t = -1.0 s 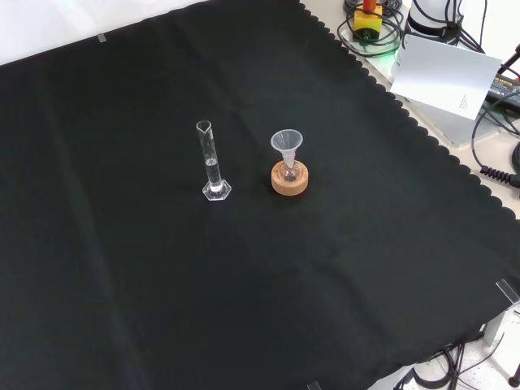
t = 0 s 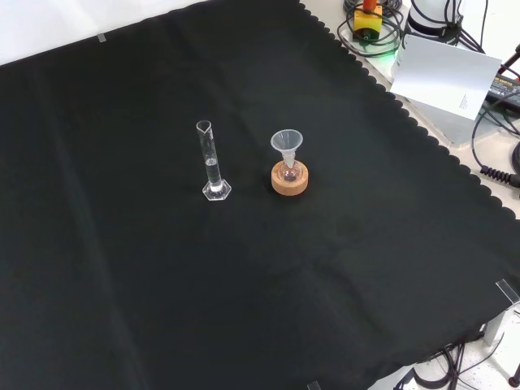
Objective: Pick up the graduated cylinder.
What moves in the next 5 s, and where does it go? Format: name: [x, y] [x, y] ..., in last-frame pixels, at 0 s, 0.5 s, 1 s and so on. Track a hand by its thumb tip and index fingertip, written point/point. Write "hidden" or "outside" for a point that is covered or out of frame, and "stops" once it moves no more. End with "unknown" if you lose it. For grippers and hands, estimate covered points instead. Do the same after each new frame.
five-fingered robot hand: outside outside outside outside outside [219, 71]/[168, 70] [235, 119]/[188, 122] [233, 135]/[184, 139] [230, 144]/[183, 152] [232, 149]/[184, 160] [235, 151]/[187, 163]

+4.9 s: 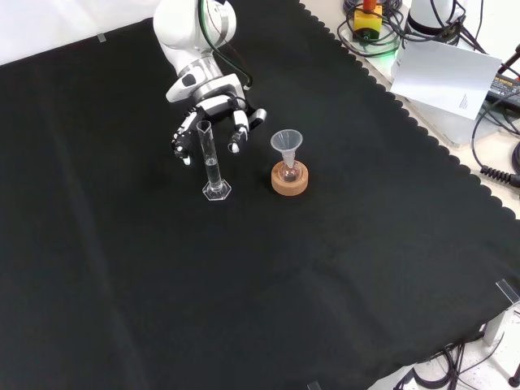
glass graduated cylinder: [211, 162] [211, 162] [211, 162] [211, 162] [211, 162] [211, 162] [210, 161] [207, 151] [205, 142] [209, 126] [215, 108]
five-fingered robot hand: [235, 150]/[187, 163] [236, 155]/[189, 167] [235, 159]/[191, 170] [234, 162]/[193, 173] [234, 164]/[196, 175] [227, 166]/[198, 175] [221, 166]/[199, 174] [218, 157]/[198, 164] [216, 149]/[196, 153] [220, 133]/[201, 137] [227, 116]/[207, 119]

